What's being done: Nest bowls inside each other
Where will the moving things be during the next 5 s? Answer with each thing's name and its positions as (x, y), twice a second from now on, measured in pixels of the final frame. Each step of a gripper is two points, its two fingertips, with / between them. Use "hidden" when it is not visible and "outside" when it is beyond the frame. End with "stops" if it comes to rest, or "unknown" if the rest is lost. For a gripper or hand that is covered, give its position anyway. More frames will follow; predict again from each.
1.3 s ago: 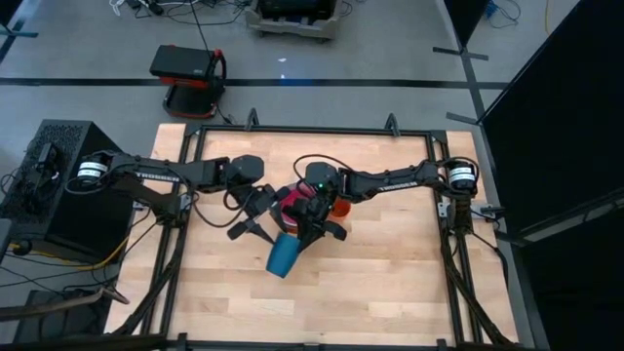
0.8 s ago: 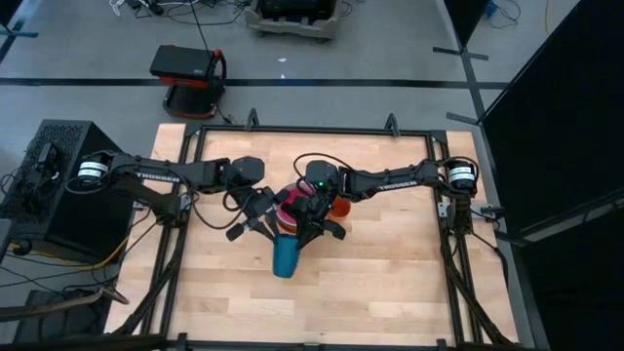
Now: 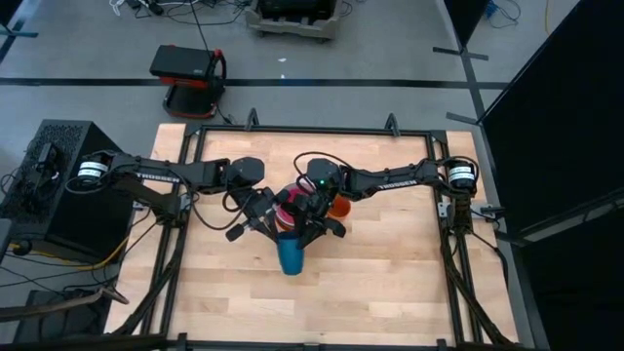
blue cup: (291, 253) (283, 238) (275, 223) (267, 208) (262, 202) (256, 196) (255, 193) (259, 197) (259, 201) stops
robot's left gripper: (280, 240)/(280, 240) (279, 237)/(279, 237) (269, 227)/(269, 227) (257, 210)/(257, 210) (250, 196)/(250, 196) (244, 196)/(244, 196) (253, 198)/(253, 198) (260, 203)/(260, 203) (261, 212)/(261, 213) (261, 210)/(260, 216) (258, 201)/(258, 206)
robot's right gripper: (298, 247)/(295, 246) (301, 241)/(294, 238) (307, 218)/(300, 214) (309, 198)/(306, 196) (317, 170)/(317, 170) (333, 160)/(333, 160) (346, 159)/(346, 159) (345, 162)/(345, 162) (345, 163)/(345, 163) (345, 165)/(345, 165) (347, 170)/(347, 170)

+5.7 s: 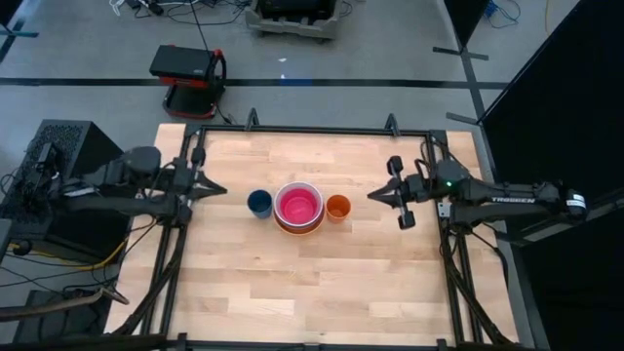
robot's left gripper: (229, 192)/(229, 192) (236, 200)/(236, 200) (243, 209)/(243, 209) (242, 210)/(242, 210) (241, 214)/(241, 214) (242, 219)/(242, 219) (246, 213)/(246, 213) (249, 204)/(249, 204) stops
robot's right gripper: (368, 196)/(368, 196) (379, 206)/(379, 206) (384, 216)/(384, 216) (396, 216)/(396, 216) (402, 217)/(402, 217) (398, 216)/(398, 216) stops

